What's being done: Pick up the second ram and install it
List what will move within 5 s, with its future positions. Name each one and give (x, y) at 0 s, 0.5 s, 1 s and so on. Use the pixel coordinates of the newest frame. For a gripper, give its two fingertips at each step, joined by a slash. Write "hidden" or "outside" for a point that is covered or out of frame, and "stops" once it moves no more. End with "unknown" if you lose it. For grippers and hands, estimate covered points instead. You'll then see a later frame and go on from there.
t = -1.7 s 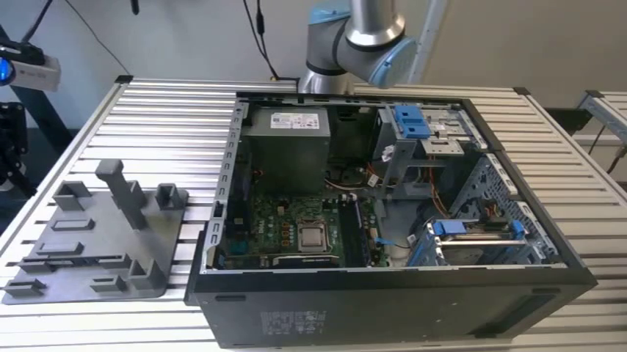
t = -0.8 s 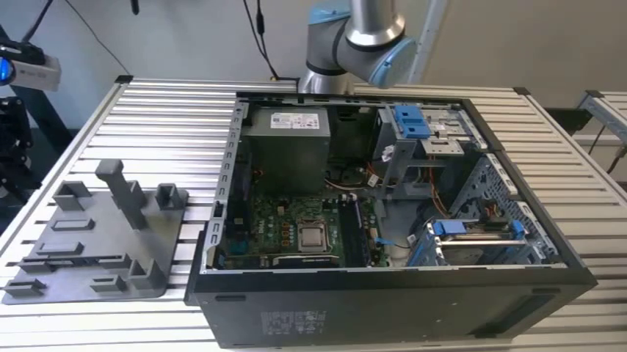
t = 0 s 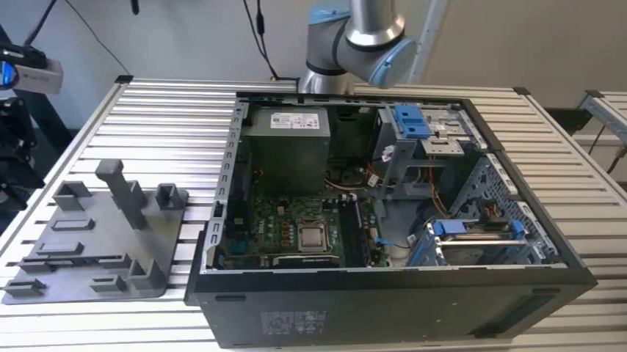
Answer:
gripper: (32, 186)/(16, 207) (36, 189)/(21, 210) (36, 189)/(21, 210) (39, 192)/(25, 213) (43, 196)/(29, 217) (43, 198)/(30, 218) (45, 200)/(32, 221) (48, 205)/(35, 225) (50, 209)/(38, 229) (54, 213)/(42, 233) (58, 217)/(47, 237)

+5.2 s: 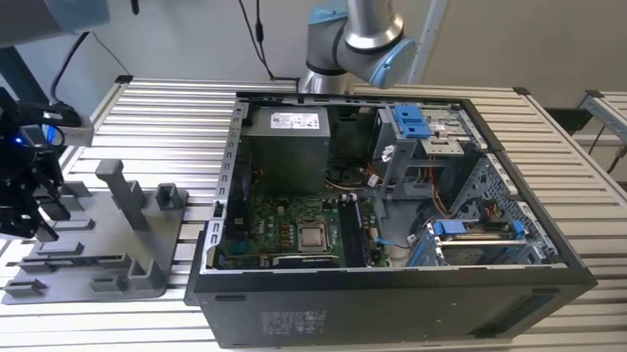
gripper: (59, 218)/(49, 239) (61, 224)/(51, 245) (62, 231)/(52, 252) (64, 235)/(54, 256) (67, 239)/(57, 259) (70, 242)/(60, 263) (70, 246)/(61, 266) (70, 249)/(62, 269) stops

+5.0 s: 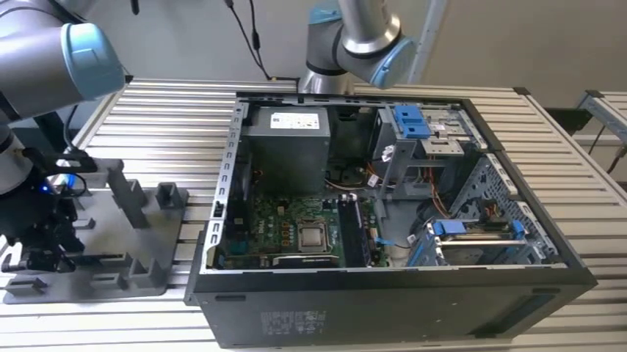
green RAM stick: (72, 261) (72, 261) (72, 260) (72, 259) (72, 256) (72, 256) (71, 256) (67, 252) (63, 248) (59, 243) (56, 239)
gripper: (74, 251)/(67, 270) (74, 250)/(67, 270) (74, 252)/(67, 269) (72, 257)/(70, 263) (72, 258)/(70, 262) (71, 258)/(71, 261) (71, 258)/(70, 261) (67, 254)/(66, 256) (62, 248)/(61, 251) (59, 245)/(58, 247) (55, 239)/(54, 242)

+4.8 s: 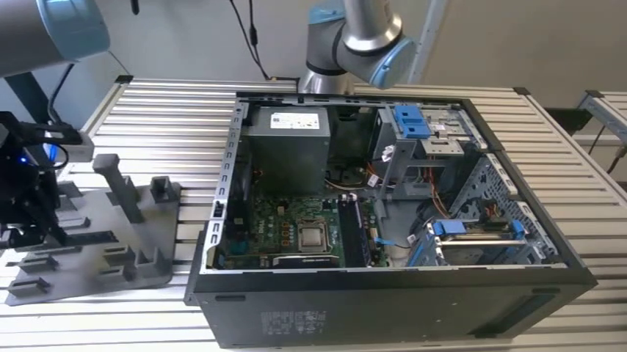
green RAM stick: (57, 241) (54, 237) (52, 234) (49, 231) (47, 228) (42, 224) (38, 220) (34, 215) (30, 209) (25, 203) (20, 197)
gripper: (56, 241)/(55, 244) (53, 237)/(52, 240) (51, 235)/(49, 237) (49, 232)/(47, 235) (46, 229)/(45, 232) (41, 224)/(40, 227) (37, 220)/(36, 223) (31, 214)/(30, 216) (25, 207)/(24, 210) (20, 202)/(18, 204) (14, 195)/(12, 198)

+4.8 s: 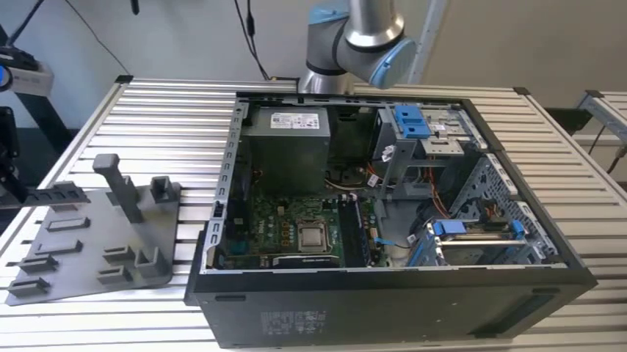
green RAM stick: (22, 198) (18, 194) (14, 190) (11, 186) (4, 177) (1, 166) (0, 155) (0, 152) (2, 152) (7, 152) (12, 152)
gripper: (16, 197)/(14, 200) (11, 192)/(9, 195) (7, 188)/(5, 190) (3, 183)/(1, 186) outside outside outside outside outside outside outside

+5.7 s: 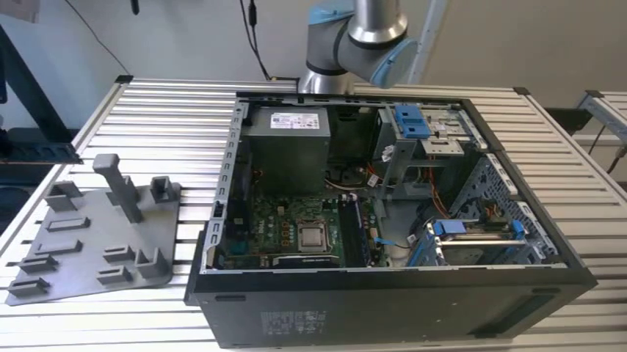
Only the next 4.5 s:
green RAM stick: (12, 153) (26, 153) (41, 153) (56, 153) (71, 153) (84, 153) (98, 153) (111, 153) (123, 153) (136, 153)
gripper: (0, 150)/outside (5, 151)/(3, 153) (26, 151)/(23, 153) (44, 151)/(42, 153) (65, 151)/(63, 154) (79, 151)/(78, 154) (91, 151)/(90, 154) (104, 151)/(102, 154) (119, 151)/(117, 154) (133, 151)/(131, 154)

